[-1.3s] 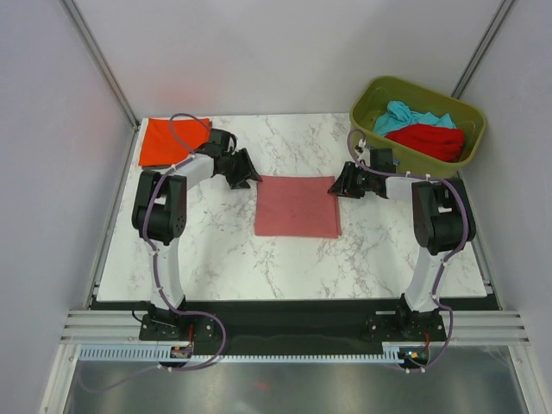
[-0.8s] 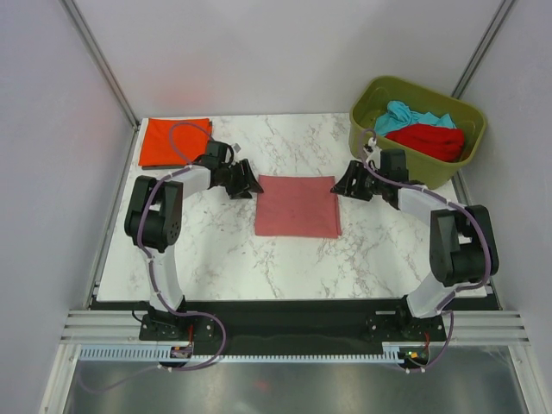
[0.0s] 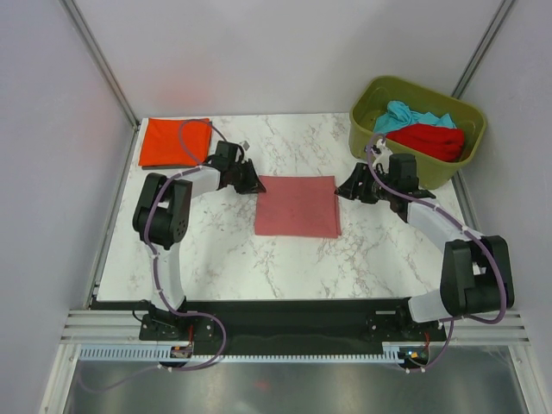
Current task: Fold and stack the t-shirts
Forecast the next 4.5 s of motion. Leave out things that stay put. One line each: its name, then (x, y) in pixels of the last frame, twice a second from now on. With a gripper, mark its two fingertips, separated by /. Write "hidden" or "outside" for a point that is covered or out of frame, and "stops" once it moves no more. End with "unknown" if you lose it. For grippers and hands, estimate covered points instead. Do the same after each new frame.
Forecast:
folded pink t-shirt: (298, 206) (271, 194) (226, 171) (193, 147) (189, 141) (184, 142) (178, 143) stops
robot's left gripper: (264, 191)/(265, 191) (251, 183)/(251, 183) (200, 140)/(200, 140) (173, 117)/(173, 117) (157, 105)/(157, 105) (137, 116)/(162, 117) (206, 139)/(234, 140) (235, 178)/(258, 188) (241, 198)/(262, 208) (241, 199)/(261, 209)
robot's right gripper: (336, 192)/(348, 194) (338, 192)/(350, 194) (338, 192)/(350, 194) (338, 192)/(351, 194) (339, 190)/(352, 193) (339, 191)/(353, 194) (341, 192)/(362, 197) (357, 188)/(381, 193) (367, 193)/(393, 199) (369, 194)/(395, 200)

